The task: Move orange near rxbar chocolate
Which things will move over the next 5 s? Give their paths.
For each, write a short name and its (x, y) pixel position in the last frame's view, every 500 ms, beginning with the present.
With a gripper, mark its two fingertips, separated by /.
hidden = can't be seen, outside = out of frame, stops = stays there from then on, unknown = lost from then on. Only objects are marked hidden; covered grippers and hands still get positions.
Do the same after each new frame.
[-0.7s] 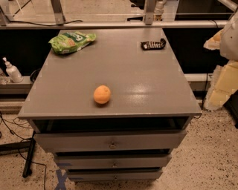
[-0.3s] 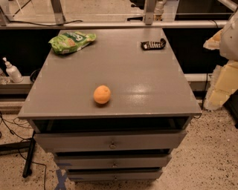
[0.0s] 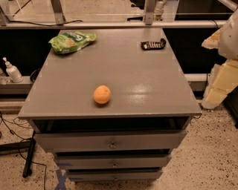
orange: (102, 95) (102, 95) (102, 95) (102, 95) (102, 95) (102, 95) (102, 94) (105, 91) (111, 88) (115, 86) (120, 82)
robot gripper with yellow fingers: (205, 106)/(203, 45) (175, 113)/(177, 59) (144, 117)/(151, 70) (119, 116)/(129, 74) (102, 110)/(115, 72) (96, 112)/(110, 73) (95, 105)/(106, 77) (98, 95)/(104, 79) (105, 91)/(109, 77) (109, 90)/(112, 75) (114, 85)/(118, 71)

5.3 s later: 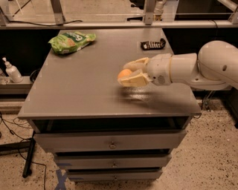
orange: (126, 78) (136, 66) (144, 53) (151, 46) (155, 44) (158, 45) (158, 46) (156, 47) (156, 47) (152, 47) (152, 47)
robot gripper with yellow fingers: (119, 81)/(125, 67) (130, 69)/(136, 57) (138, 55)/(143, 43) (144, 48)/(150, 37) (148, 46)/(155, 36) (152, 47)/(158, 36) (152, 47)/(158, 38) (150, 49)/(157, 39) (150, 48)/(157, 38) (149, 57)/(168, 29) (153, 56)/(173, 27)

